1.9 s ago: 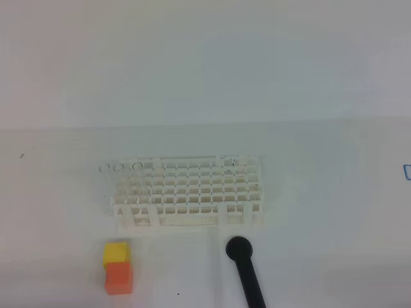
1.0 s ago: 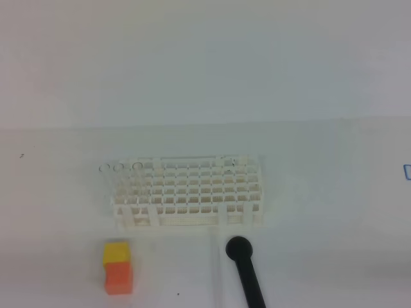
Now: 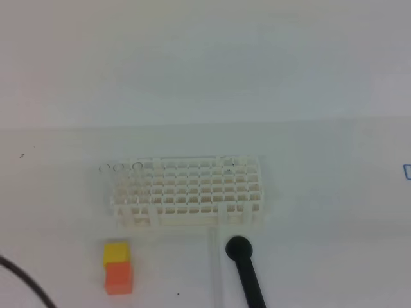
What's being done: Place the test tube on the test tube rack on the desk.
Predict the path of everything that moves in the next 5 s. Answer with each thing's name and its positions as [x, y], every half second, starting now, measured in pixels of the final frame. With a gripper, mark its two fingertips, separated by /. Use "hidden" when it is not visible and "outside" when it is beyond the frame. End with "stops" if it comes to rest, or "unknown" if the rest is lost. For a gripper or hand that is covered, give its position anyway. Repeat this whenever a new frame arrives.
clear glass test tube: [216, 269] [216, 269] [216, 269] hidden hidden hidden hidden hidden hidden [125, 143] [68, 156]
left gripper: outside [105, 254]/[106, 264] [175, 281]/[208, 303] [211, 280]/[237, 298] [247, 279]/[266, 294] [241, 283]/[257, 296] [234, 287]/[248, 297] [237, 288]/[245, 296] [218, 260]/[225, 270] [133, 205]/[143, 224] [85, 224]/[104, 239]

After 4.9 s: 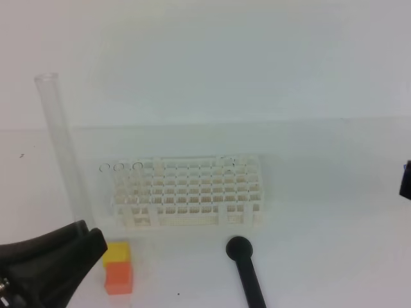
clear glass test tube: [67, 157] [73, 152] [78, 147] [83, 144] [83, 147] [80, 147] [79, 152] [116, 117] [150, 83] [153, 80] [155, 79]
left gripper: [83, 225]/[103, 239] [91, 220]/[111, 238] [99, 216]/[120, 236] [106, 213]/[127, 235] [105, 214]/[126, 235] [103, 214]/[124, 234] [99, 215]/[121, 235] [67, 232]/[84, 247] [45, 253]/[56, 264] [59, 266]/[70, 277] [71, 284]/[82, 295]
right gripper: outside outside outside [53, 100]/[77, 65] [47, 101]/[64, 74] [43, 100]/[56, 77] [43, 105]/[56, 82] [82, 71]/[96, 52] [118, 39]/[134, 23] stops

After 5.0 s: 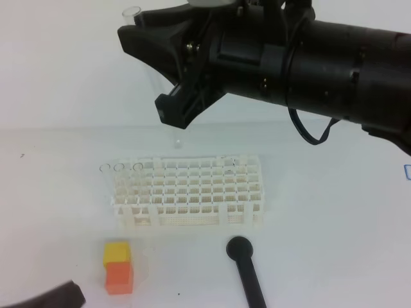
clear glass test tube: [155, 79] [153, 78] [164, 70] [175, 62] [189, 84] [168, 118] [147, 141] [155, 154] [158, 162] [156, 169] [152, 176]
left gripper: [71, 284]/[82, 295] [35, 298]/[45, 307] outside outside outside outside outside outside outside outside outside
right gripper: [120, 38]/[136, 21] [120, 36]/[136, 19] [133, 28]/[149, 12] [145, 20]/[162, 5] [158, 42]/[174, 27] [146, 73]/[163, 62] [124, 101]/[139, 94] [136, 119]/[151, 113] [141, 130]/[155, 124] [140, 142]/[154, 136] [136, 155]/[150, 148]

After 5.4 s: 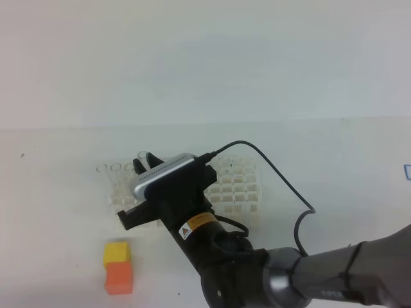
right gripper: [136, 162]/[149, 155] [135, 162]/[150, 155] [134, 163]/[150, 155] [132, 164]/[151, 155] [131, 139]/[148, 131] [136, 143]/[147, 137] [137, 151]/[146, 146] [135, 149]/[144, 144] [143, 77]/[151, 71] [208, 15]/[217, 12] outside

